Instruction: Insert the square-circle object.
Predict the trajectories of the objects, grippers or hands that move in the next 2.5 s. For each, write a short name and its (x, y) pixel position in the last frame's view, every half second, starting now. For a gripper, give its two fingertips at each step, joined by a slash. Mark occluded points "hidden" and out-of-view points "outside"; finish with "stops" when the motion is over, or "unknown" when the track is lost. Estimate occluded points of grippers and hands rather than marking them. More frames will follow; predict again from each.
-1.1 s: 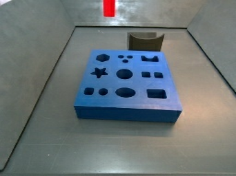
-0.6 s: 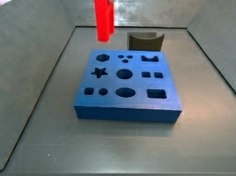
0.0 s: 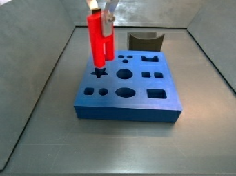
red square-circle peg: (101, 38) (98, 48) (96, 55) (93, 62) (93, 73) (92, 82)
gripper: (108, 34)/(95, 30) (102, 45)/(95, 38) (96, 53)/(96, 45) (90, 62)/(94, 52) (90, 73)/(93, 63) (89, 82)/(92, 71)

